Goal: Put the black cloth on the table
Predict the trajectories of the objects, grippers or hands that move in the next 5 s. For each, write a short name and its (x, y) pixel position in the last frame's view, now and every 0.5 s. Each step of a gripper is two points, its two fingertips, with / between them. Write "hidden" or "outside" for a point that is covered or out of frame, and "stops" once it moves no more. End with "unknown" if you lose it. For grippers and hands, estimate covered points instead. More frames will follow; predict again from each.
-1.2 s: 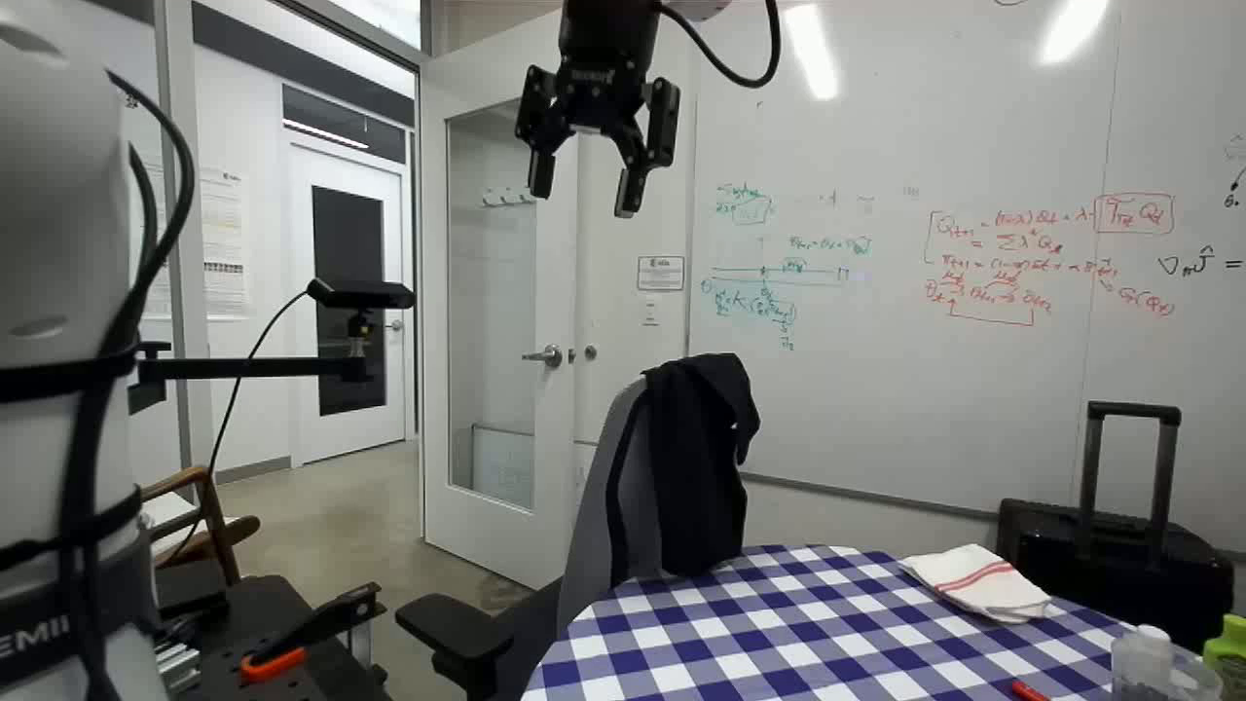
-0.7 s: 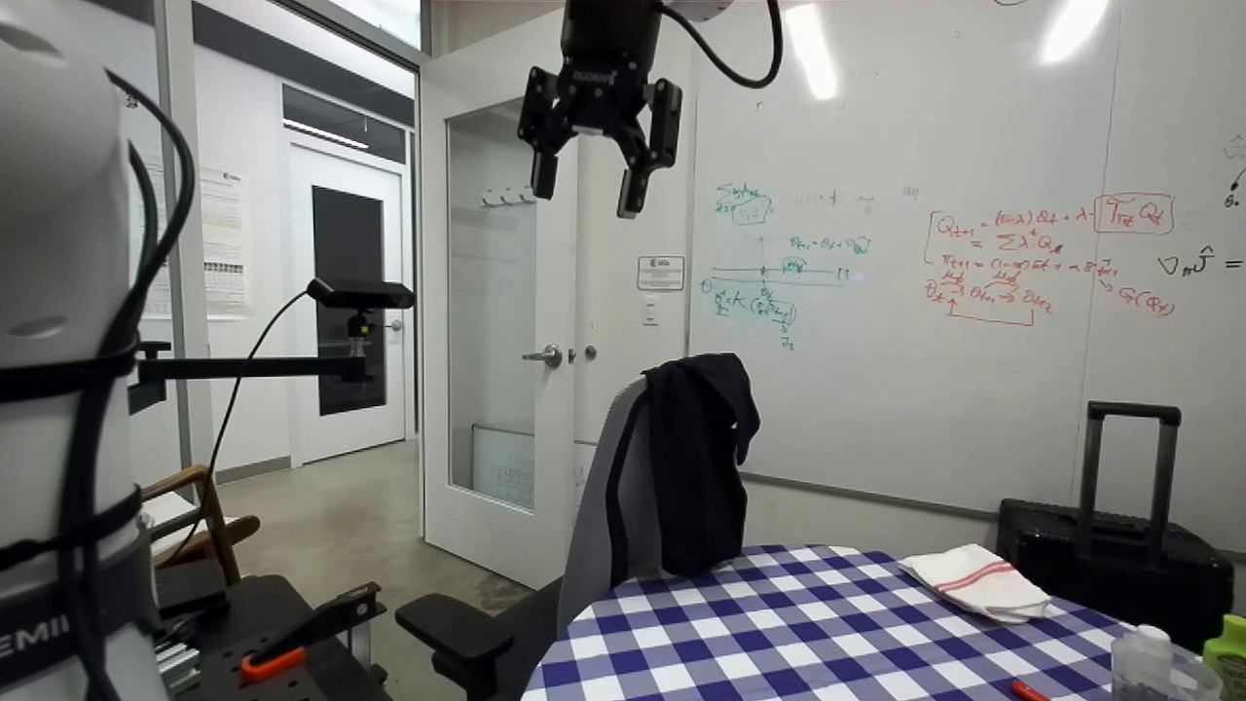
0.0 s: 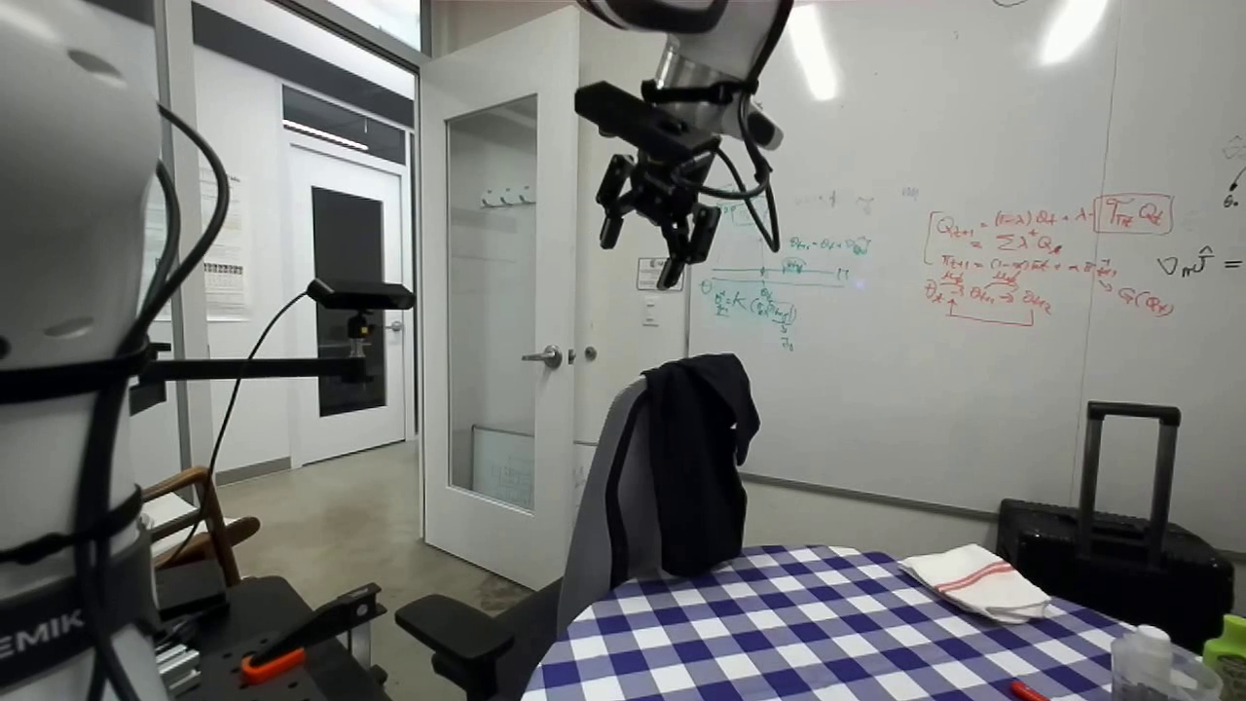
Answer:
black cloth: (699, 460) (699, 460) (699, 460) (699, 460) (699, 460) (699, 459) (700, 459) (700, 458) (707, 449) (737, 424) (817, 413)
gripper: (662, 288)/(609, 252) (679, 329)/(641, 288) (689, 334)/(665, 292) (731, 357)/(716, 318) (742, 405)/(733, 369) (730, 428)/(728, 393) (720, 419)/(720, 391) (718, 402)/(719, 394) (761, 367)/(761, 366) (813, 289)/(812, 288) (942, 165)/(940, 166)

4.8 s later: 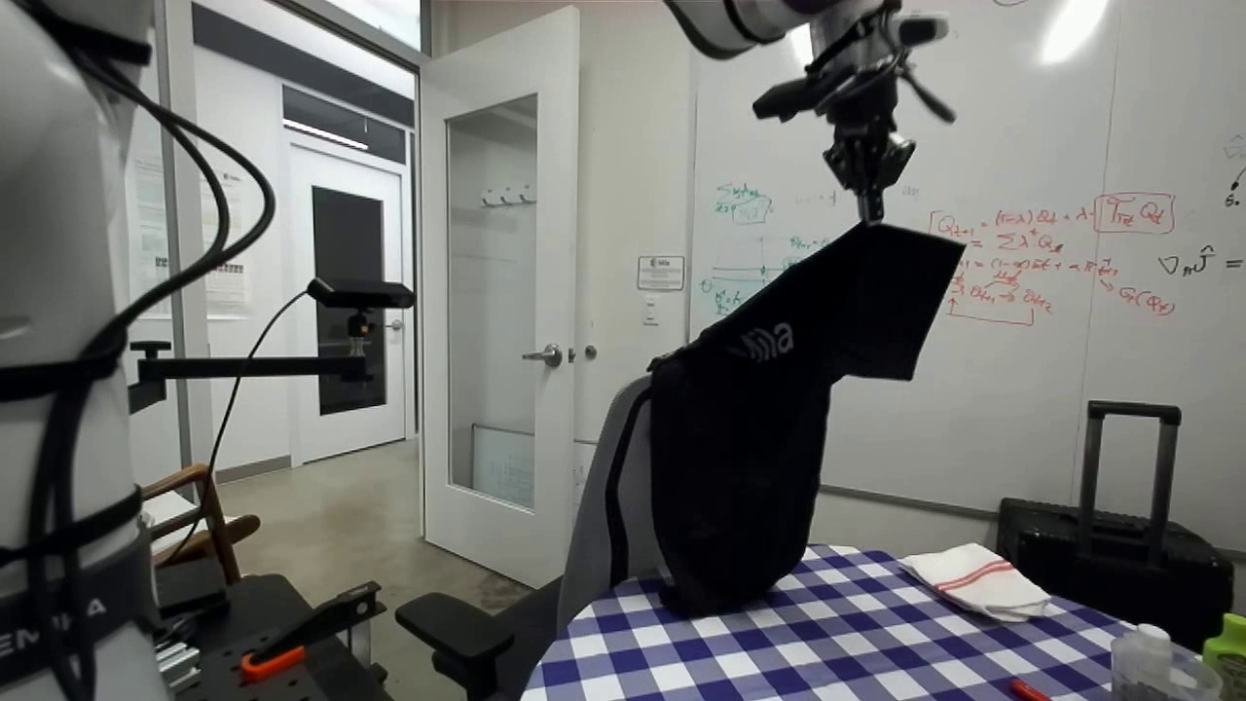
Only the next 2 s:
black cloth: (773, 407) (882, 423) (968, 460) (968, 586) (840, 672)
gripper: (875, 224)/(874, 224) (1037, 79)/(1034, 80) (1040, 96)/(1037, 98) (1024, 106)/(995, 118) (985, 114)/(900, 143)

